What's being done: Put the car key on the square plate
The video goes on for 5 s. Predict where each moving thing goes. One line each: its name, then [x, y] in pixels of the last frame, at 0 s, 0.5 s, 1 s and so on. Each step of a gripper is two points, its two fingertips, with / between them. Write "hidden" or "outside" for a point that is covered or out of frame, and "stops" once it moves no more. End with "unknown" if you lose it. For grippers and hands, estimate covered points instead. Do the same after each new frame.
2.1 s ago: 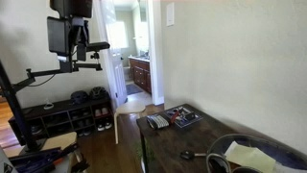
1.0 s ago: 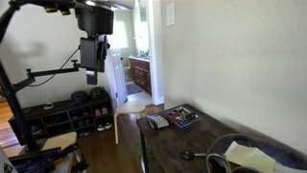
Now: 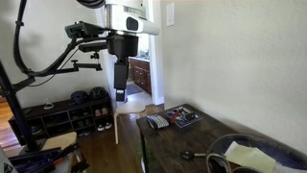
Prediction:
gripper: [121, 100]/[123, 88] [133, 109]/[134, 96] [154, 119]/[152, 105] [155, 120]/[154, 107] [156, 131]/[155, 116] [165, 142]/[162, 125] [173, 143]/[168, 126] [173, 143]/[168, 126] [186, 148]/[179, 130] [192, 155]/[185, 136] [193, 163]/[187, 143]

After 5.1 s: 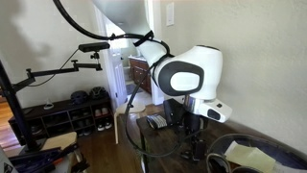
black car key: [191, 155] [191, 155] [191, 157] [192, 156] [193, 149] [191, 136] [188, 122] [184, 113] [181, 108] [177, 109] [175, 112]
gripper: [193, 163]/[187, 144] [193, 166]/[187, 146] [191, 164]/[188, 152] [191, 161]/[188, 153] [193, 154]/[190, 146] [192, 139]/[189, 133] [191, 124]/[186, 119] [187, 114]/[182, 111] [185, 109]/[180, 105] [180, 106]/[175, 104] [182, 109]/[176, 106]

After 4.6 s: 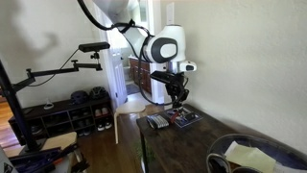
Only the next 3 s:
gripper: [180, 107]/[175, 104] [182, 109]/[177, 106] [188, 109]/[183, 106] [192, 112]/[182, 107] [195, 114]/[181, 106] [193, 111]/[179, 104] [191, 111]/[178, 102]

